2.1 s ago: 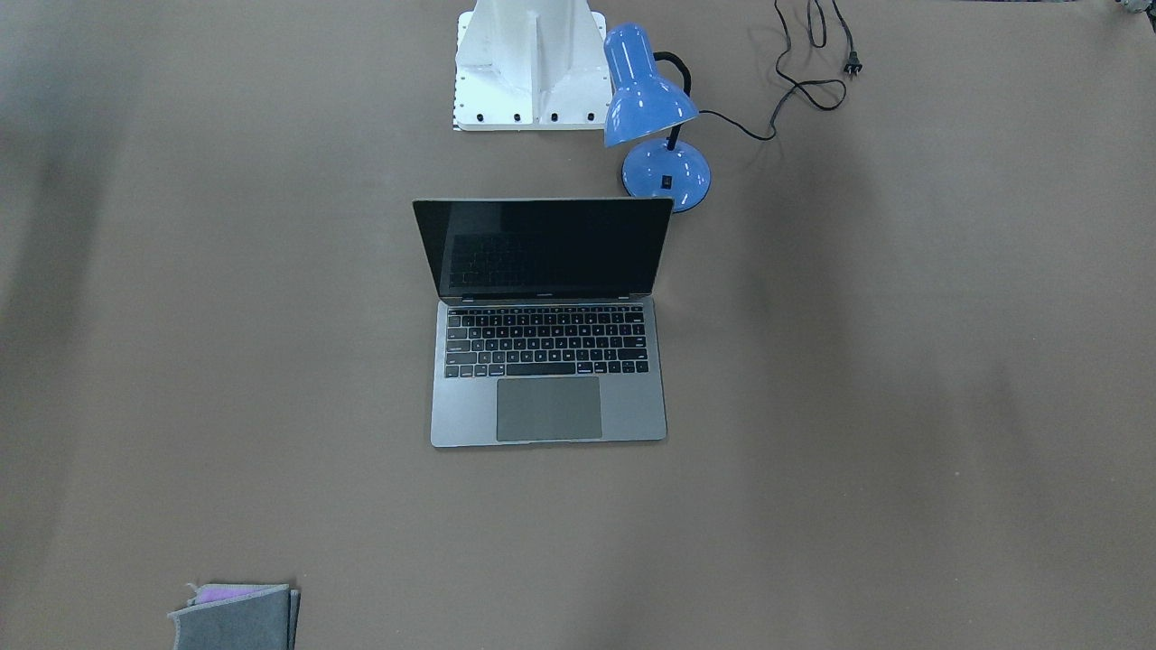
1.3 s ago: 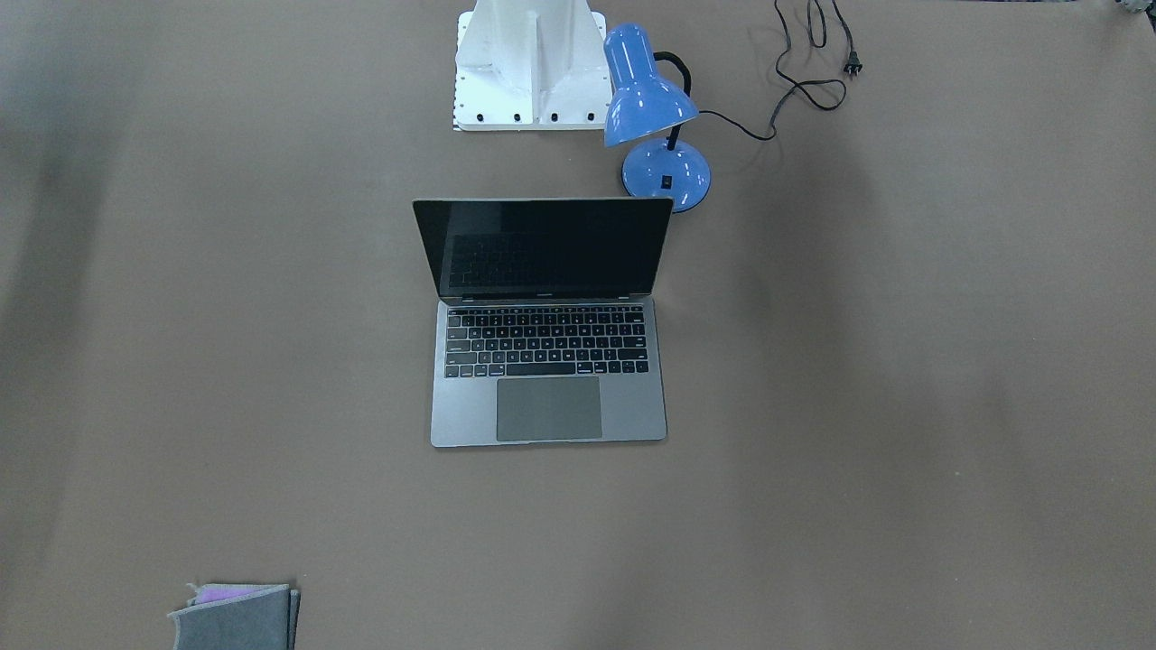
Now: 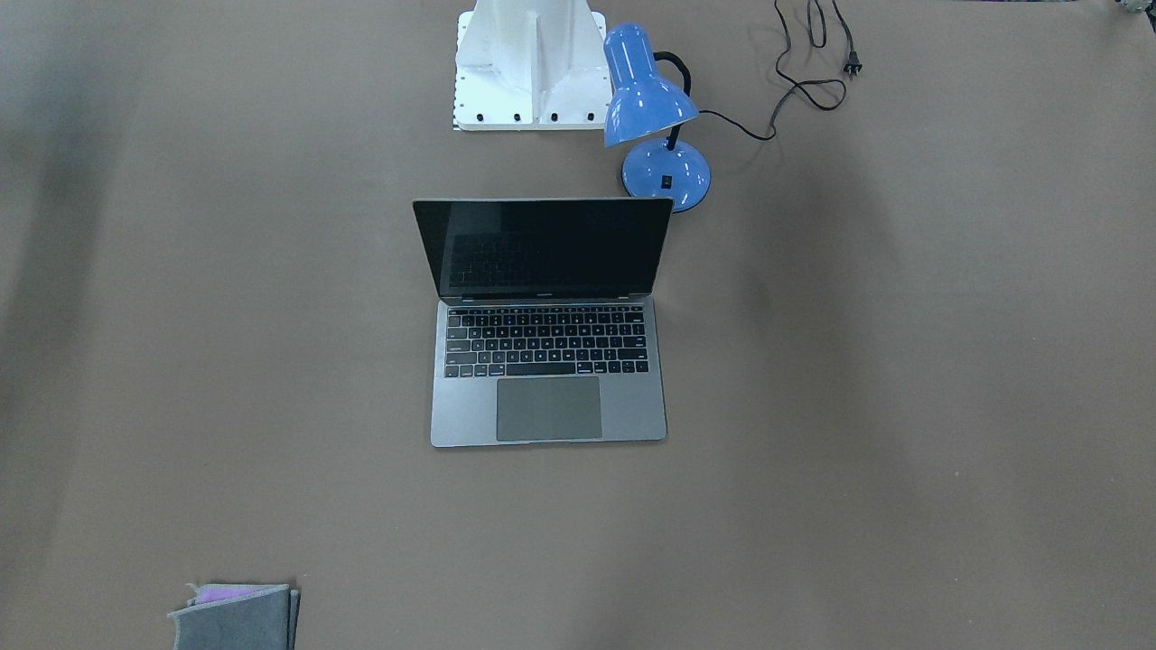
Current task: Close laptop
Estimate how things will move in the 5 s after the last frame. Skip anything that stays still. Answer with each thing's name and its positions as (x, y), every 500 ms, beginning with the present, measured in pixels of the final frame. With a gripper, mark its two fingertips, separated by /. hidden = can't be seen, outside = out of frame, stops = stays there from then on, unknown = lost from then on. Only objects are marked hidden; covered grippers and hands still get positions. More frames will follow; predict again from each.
robot's left gripper: outside outside outside/(1100, 254) (1030, 264)/(967, 234) (939, 234)/(891, 210) (842, 214)/(842, 213) (775, 197)/(775, 197) (735, 187)/(735, 187) (700, 180)/(700, 180) (665, 179)/(665, 179) (651, 190)/(651, 190)
robot's right gripper: outside outside (16, 216)/outside (143, 197)/(82, 206) (226, 162)/(178, 169) (264, 145)/(262, 146) (311, 133)/(311, 133) (372, 129)/(372, 129) (421, 119)/(421, 119) (439, 131)/(439, 131) (447, 138)/(447, 138)

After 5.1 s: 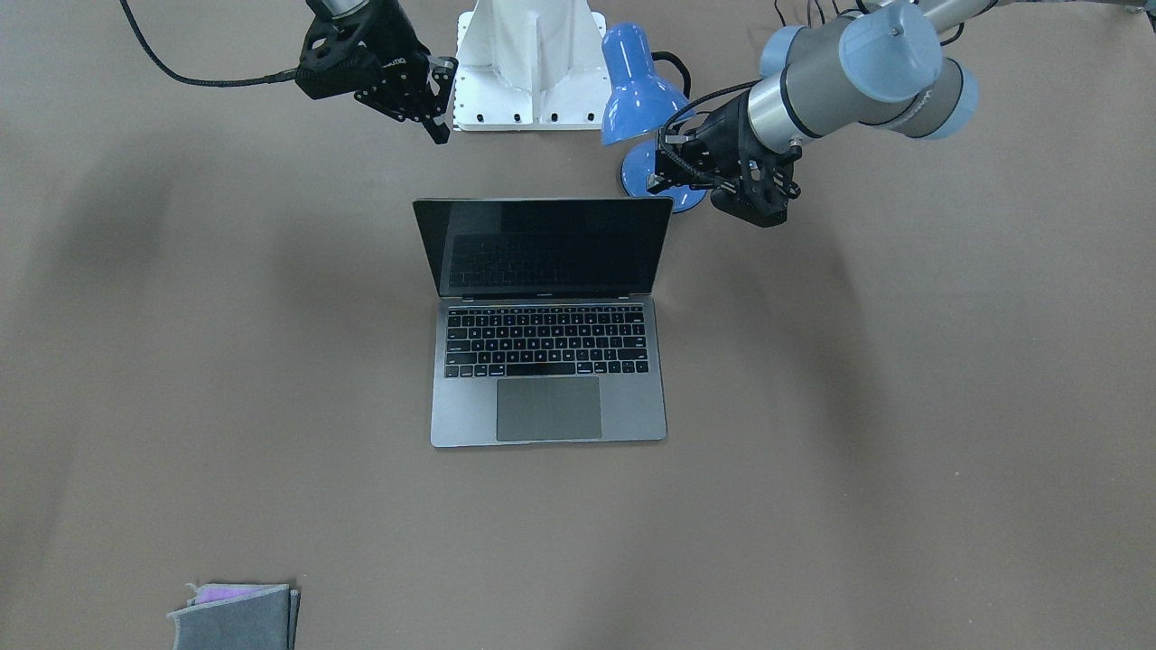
silver laptop: (546, 321) (546, 323) (546, 324) (546, 327) (546, 337) (546, 355) (546, 365) stops
robot's left gripper: (651, 190)/(651, 190) (648, 190)/(648, 190) (646, 190)/(646, 190) (649, 197)/(649, 197) (647, 223)/(647, 223) (655, 256)/(655, 256) (651, 289)/(651, 289) (657, 333)/(657, 333) (655, 375)/(655, 375) (661, 413)/(661, 413) (652, 430)/(652, 430)
robot's right gripper: (448, 139)/(448, 139) (460, 165)/(460, 165) (449, 201)/(449, 201) (447, 217)/(447, 217) (443, 234)/(443, 234) (448, 262)/(448, 262) (449, 298)/(449, 298) (454, 330)/(454, 330) (465, 365)/(465, 365) (464, 408)/(464, 408) (461, 435)/(461, 435)

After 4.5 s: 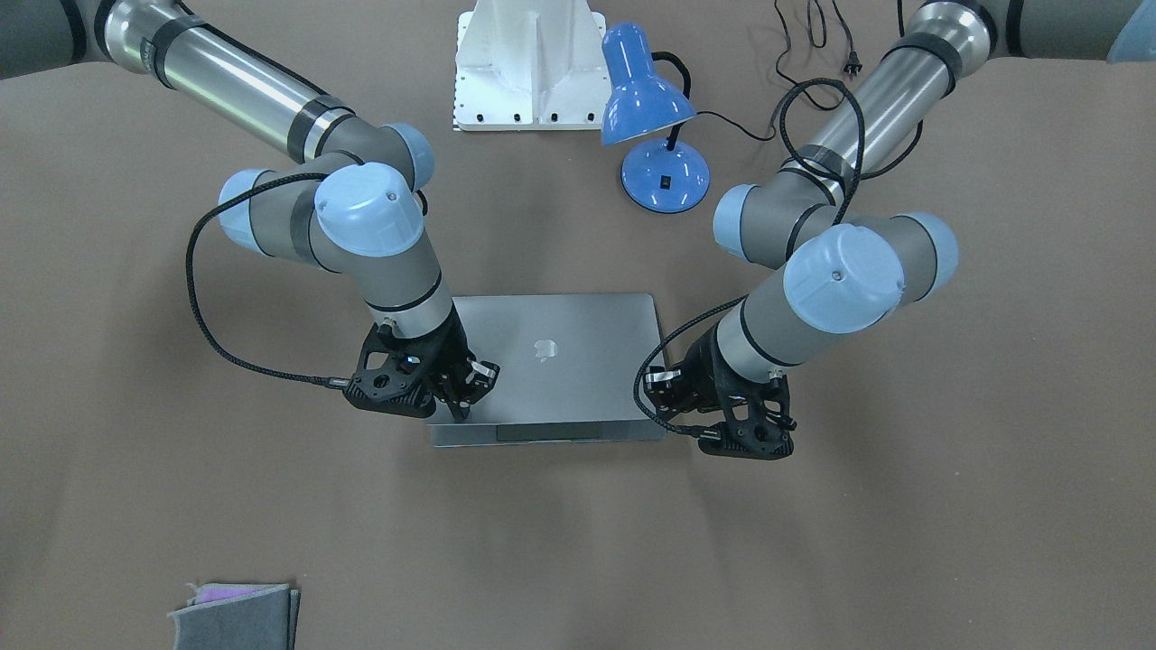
robot's left gripper: (660, 413)/(660, 413) (652, 430)/(652, 430) (644, 430)/(644, 430) (646, 392)/(646, 392) (754, 314)/(714, 306) (1027, 273)/(936, 246) outside outside outside outside outside
robot's right gripper: (464, 408)/(464, 408) (461, 435)/(461, 435) (465, 446)/(465, 446) (409, 450)/(409, 450) (288, 437)/(253, 434) (88, 374)/(7, 380) outside outside outside outside outside

